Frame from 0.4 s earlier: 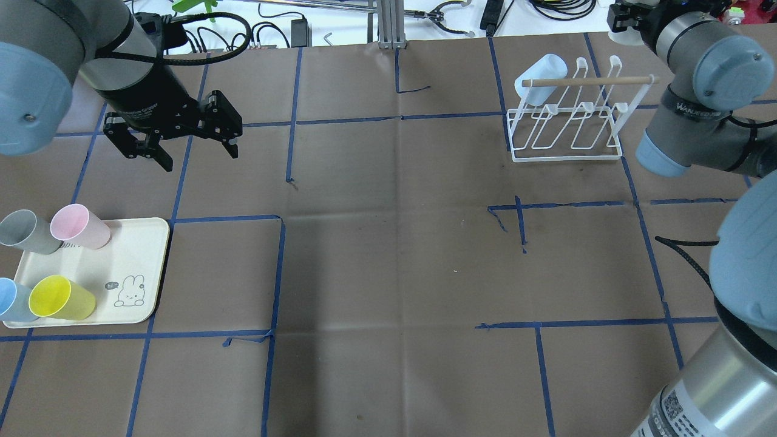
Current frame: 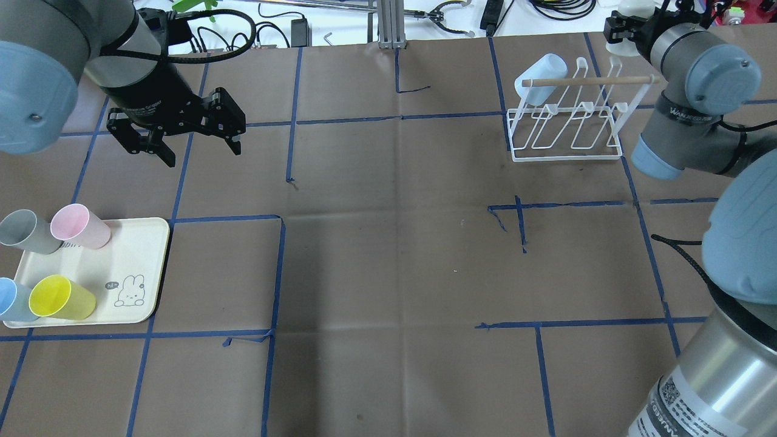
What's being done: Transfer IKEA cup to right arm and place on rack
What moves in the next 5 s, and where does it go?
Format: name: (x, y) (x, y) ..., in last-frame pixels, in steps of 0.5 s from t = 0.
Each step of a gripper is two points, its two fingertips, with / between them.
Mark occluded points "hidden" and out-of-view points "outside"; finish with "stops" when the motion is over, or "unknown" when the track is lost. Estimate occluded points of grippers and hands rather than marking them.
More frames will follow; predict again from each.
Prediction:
white cup: (623, 38) (619, 52) (614, 66) (612, 75) (612, 75) (612, 75) hidden hidden hidden hidden hidden
robot's right gripper: (611, 15)/(645, 12) (603, 30)/(636, 28) (597, 37)/(643, 35) (590, 31)/(637, 29) (581, 38)/(629, 39) (561, 64)/(612, 70) (543, 115)/(602, 121) (529, 143)/(591, 148) (530, 145)/(594, 149) (524, 150)/(589, 152) (525, 151)/(590, 153)

